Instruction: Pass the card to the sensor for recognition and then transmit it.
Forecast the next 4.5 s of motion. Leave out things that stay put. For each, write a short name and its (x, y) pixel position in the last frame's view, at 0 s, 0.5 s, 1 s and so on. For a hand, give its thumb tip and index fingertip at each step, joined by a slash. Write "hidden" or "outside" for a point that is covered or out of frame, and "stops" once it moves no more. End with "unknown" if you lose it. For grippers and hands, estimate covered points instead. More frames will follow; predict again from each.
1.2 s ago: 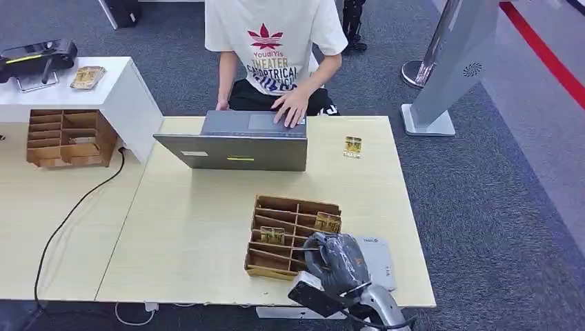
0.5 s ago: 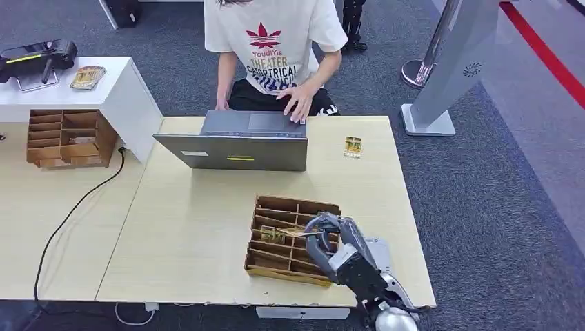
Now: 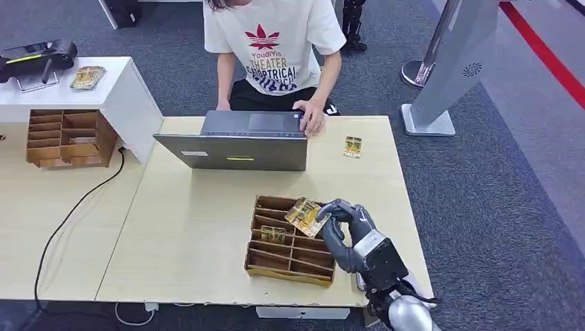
gold printed card: (307, 217) (305, 180) (300, 156) (319, 106) (325, 102) (325, 108) (330, 124) (331, 136) stops
robot hand: (326, 223)/(318, 218) (323, 188)/(315, 182) (319, 161)/(311, 156) (333, 110)/(327, 101) (337, 102)/(331, 94) (332, 110)/(332, 99) (326, 114)/(343, 96) (351, 111)/(367, 91) (397, 105)/(394, 86) (408, 168)/(376, 129)
human hand on the right: (293, 107)/(301, 129) (290, 108)/(298, 130) (279, 106)/(283, 120) (282, 104)/(286, 117) (307, 84)/(310, 108) (324, 98)/(322, 109) (329, 113)/(333, 122) (330, 124)/(338, 131) (331, 131)/(339, 135) (332, 131)/(339, 135)

